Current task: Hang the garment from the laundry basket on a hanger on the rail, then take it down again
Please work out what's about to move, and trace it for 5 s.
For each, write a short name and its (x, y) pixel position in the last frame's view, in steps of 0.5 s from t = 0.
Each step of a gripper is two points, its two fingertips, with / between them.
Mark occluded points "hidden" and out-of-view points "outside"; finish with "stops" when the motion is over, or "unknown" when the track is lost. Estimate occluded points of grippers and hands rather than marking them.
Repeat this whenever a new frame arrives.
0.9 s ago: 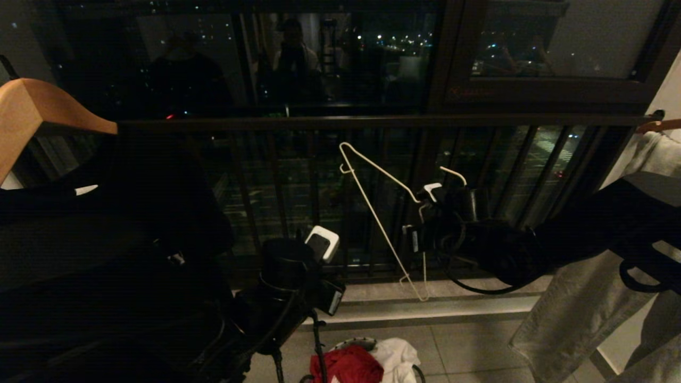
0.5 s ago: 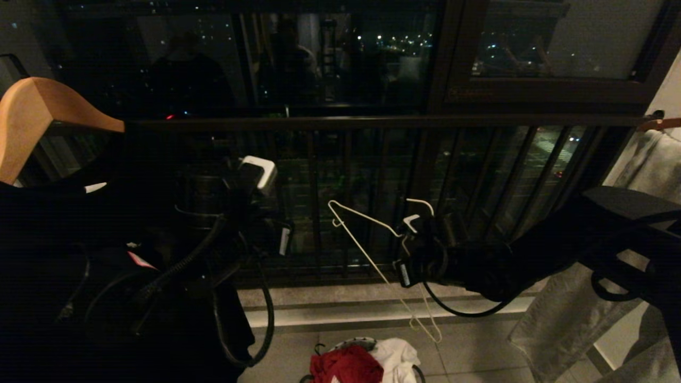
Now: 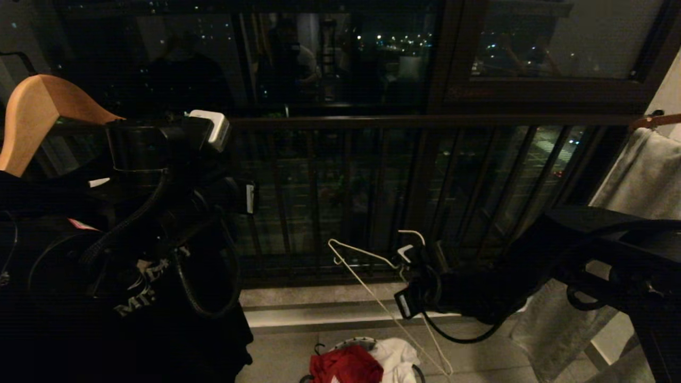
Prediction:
white wire hanger: (395, 293) (410, 299) (452, 264) (506, 176) (555, 112) (611, 98) (602, 99) (583, 103) (565, 112) (560, 113) (579, 117)
robot's left gripper: (246, 174)/(248, 174) (237, 164)/(239, 164) (231, 157)/(233, 158) stops
robot's right gripper: (396, 298)/(398, 298) (409, 301)/(411, 300) (448, 269)/(450, 268) (513, 172)/(515, 171) (562, 112)/(565, 111) (600, 87)/(603, 86) (591, 87)/(594, 86) (574, 89)/(577, 87) (561, 103)/(564, 102) (545, 115)/(587, 99) (582, 135)/(657, 112)

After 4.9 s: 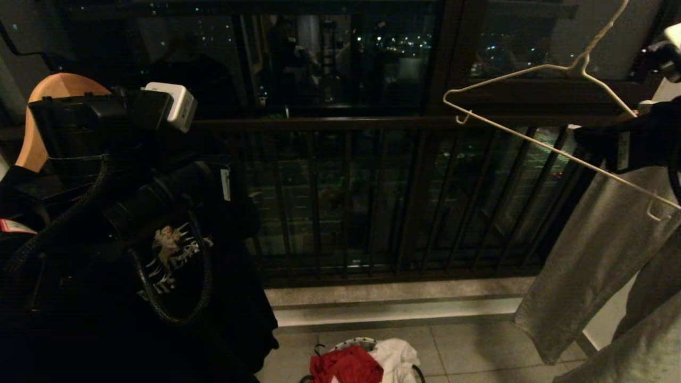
white wire hanger: (580, 116) (574, 123) (574, 132) (583, 121) (582, 131) (592, 123) (557, 129) (578, 133) (563, 140) (573, 144) (570, 139)
robot's left gripper: (225, 156)/(228, 156) (227, 159)/(229, 160) (228, 163)/(230, 163) (217, 160)/(220, 161) (152, 208)/(155, 208) outside outside outside outside stops
robot's right gripper: (573, 134)/(643, 112) (630, 187)/outside outside outside outside outside outside outside outside outside outside

